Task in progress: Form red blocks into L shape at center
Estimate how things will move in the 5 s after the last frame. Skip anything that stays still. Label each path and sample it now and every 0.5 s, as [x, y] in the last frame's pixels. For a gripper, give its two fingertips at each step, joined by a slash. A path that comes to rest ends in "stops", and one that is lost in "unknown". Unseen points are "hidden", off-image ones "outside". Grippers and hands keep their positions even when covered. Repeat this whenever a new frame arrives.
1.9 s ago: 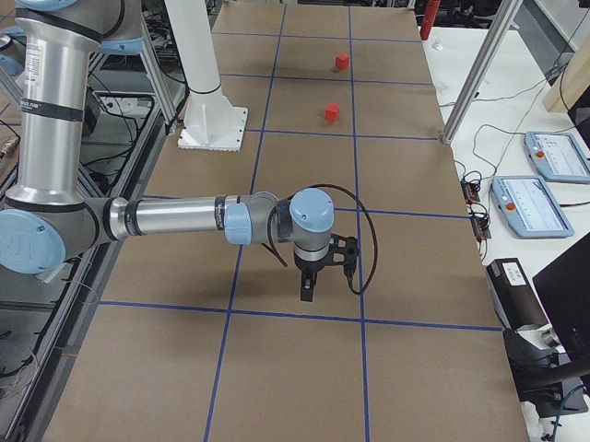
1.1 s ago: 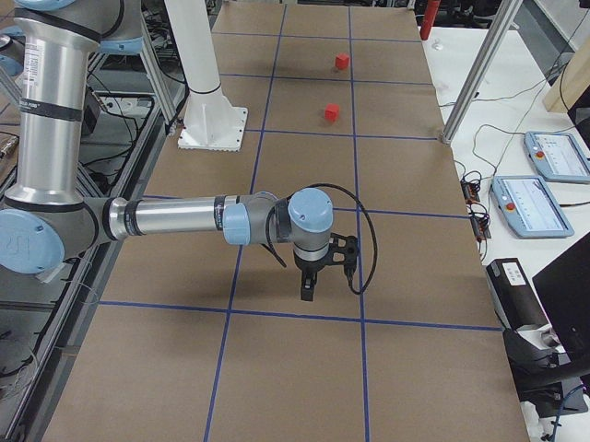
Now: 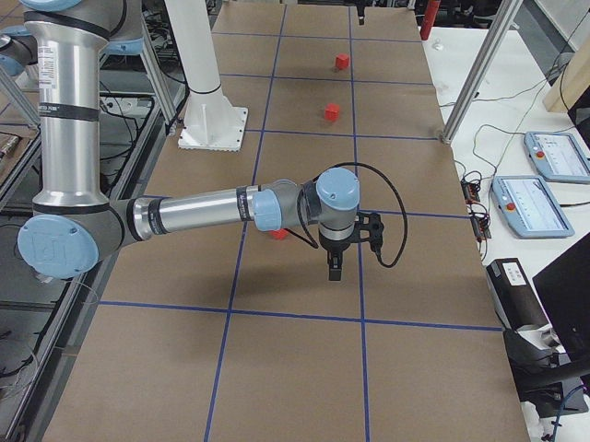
red cube block: [331, 112] [331, 112] [331, 112] [331, 112] [331, 112] [332, 113] [338, 116] [344, 119] [340, 124] [335, 128] [333, 130]
robot's left gripper: [361, 18]/[361, 25] [347, 58]/[347, 66] [339, 85]/[337, 94] [337, 98]/[334, 108] [334, 104]/[331, 114] [331, 108]/[328, 118] [335, 110]/[333, 116] [341, 118]/[342, 125] [337, 124]/[337, 131] [333, 126]/[334, 133] [334, 121]/[336, 133]

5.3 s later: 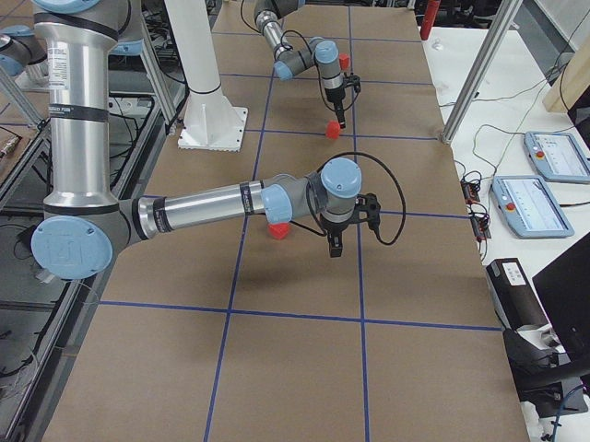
red cube block: [278, 228] [278, 228] [278, 228] [278, 228] [278, 228] [278, 228] [279, 228] [279, 227] [287, 214] [296, 182] [304, 146]
robot's left gripper: [340, 116]/[342, 128] [351, 101]/[355, 111] [355, 89]/[359, 99] [355, 88]/[358, 97] [353, 87]/[357, 97] [352, 87]/[355, 97] [351, 88]/[354, 97] [350, 88]/[353, 98] [351, 85]/[353, 94] [356, 62]/[357, 71] [360, 33]/[359, 42]
robot's right gripper: [331, 223]/[334, 252] [319, 197]/[323, 222] [304, 202]/[315, 223] [290, 203]/[304, 223] [283, 205]/[297, 224] [276, 212]/[289, 230] [271, 218]/[283, 235] [272, 221]/[281, 233] [285, 202]/[292, 214] [305, 146]/[310, 157] [306, 113]/[308, 122]

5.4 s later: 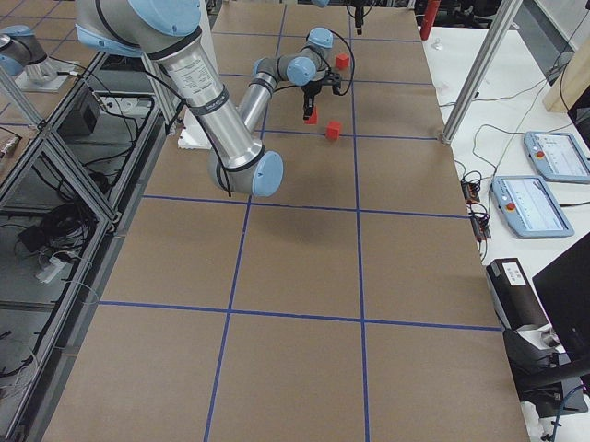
red cube block: [311, 116] [316, 120] [321, 124] [325, 127] [328, 128] stops
robot's left gripper: [360, 20]/[357, 29] [358, 19]/[355, 28] [357, 19]/[355, 28] [357, 19]/[355, 28] [357, 19]/[355, 28] [357, 19]/[355, 28] [357, 19]/[355, 28] [355, 21]/[355, 29] [346, 30]/[349, 37] [339, 43]/[347, 51] [341, 48]/[350, 56]
robot's right gripper: [309, 110]/[308, 118] [315, 114]/[312, 122] [318, 120]/[316, 128] [321, 122]/[320, 130] [323, 123]/[323, 131] [326, 125]/[326, 133] [326, 121]/[326, 133] [334, 113]/[334, 128] [346, 110]/[346, 126] [352, 112]/[352, 128] [353, 113]/[354, 129]

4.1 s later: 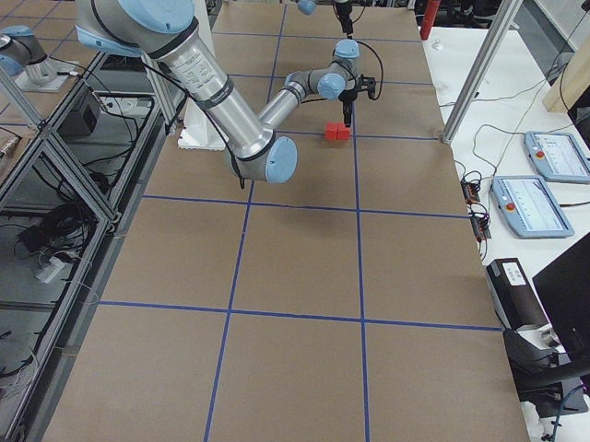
robot's left gripper: [344, 32]/[349, 39] [338, 44]/[347, 52] [341, 49]/[351, 56] [342, 50]/[351, 57] [340, 54]/[349, 62] [340, 57]/[347, 62] [348, 59]/[354, 63] [355, 71]/[364, 75] [352, 92]/[363, 96] [344, 103]/[356, 105] [342, 107]/[353, 109]
robot's right gripper: [347, 111]/[347, 126] [352, 112]/[353, 128] [353, 113]/[353, 129] [352, 115]/[353, 131] [352, 116]/[353, 132] [352, 115]/[353, 131] [356, 120]/[359, 137] [363, 142]/[369, 159] [363, 154]/[370, 172] stops

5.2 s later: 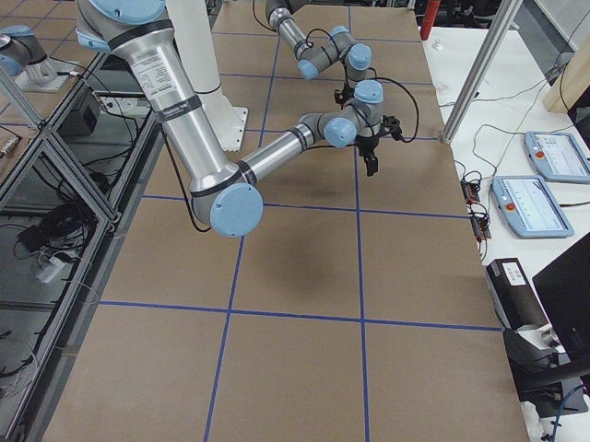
robot's left gripper: [341, 108]/[353, 110] [340, 111]/[351, 113] [339, 115]/[350, 116] [337, 116]/[349, 118] [337, 116]/[348, 118] [336, 117]/[347, 119] [336, 117]/[347, 119] [334, 113]/[353, 117] [341, 93]/[360, 99] [341, 62]/[354, 72] [351, 33]/[357, 46]
robot's right gripper: [362, 156]/[370, 174] [362, 156]/[370, 174] [362, 157]/[370, 175] [362, 157]/[370, 175] [362, 156]/[370, 175] [362, 156]/[370, 175] [363, 157]/[371, 175] [365, 157]/[372, 175] [367, 157]/[375, 176] [367, 165]/[374, 183] [373, 178]/[380, 197]

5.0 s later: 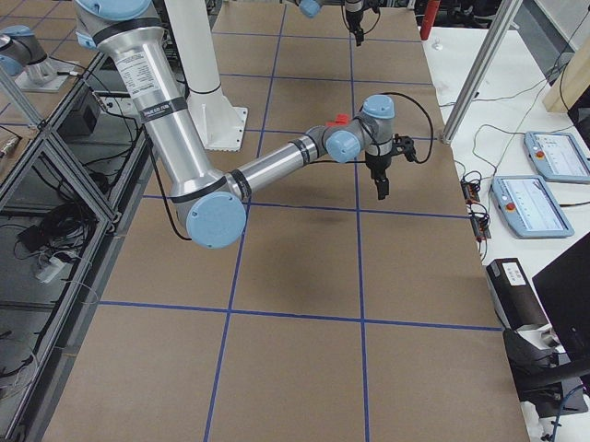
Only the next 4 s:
robot's left gripper: [351, 32]/[357, 45] [357, 8]/[357, 21] outside/[346, 1] outside outside stops
robot's right gripper: [374, 179]/[381, 198] [390, 197]/[400, 218] [382, 227]/[391, 253] [361, 254]/[365, 285] [346, 261]/[347, 293] [336, 269]/[336, 301] stops

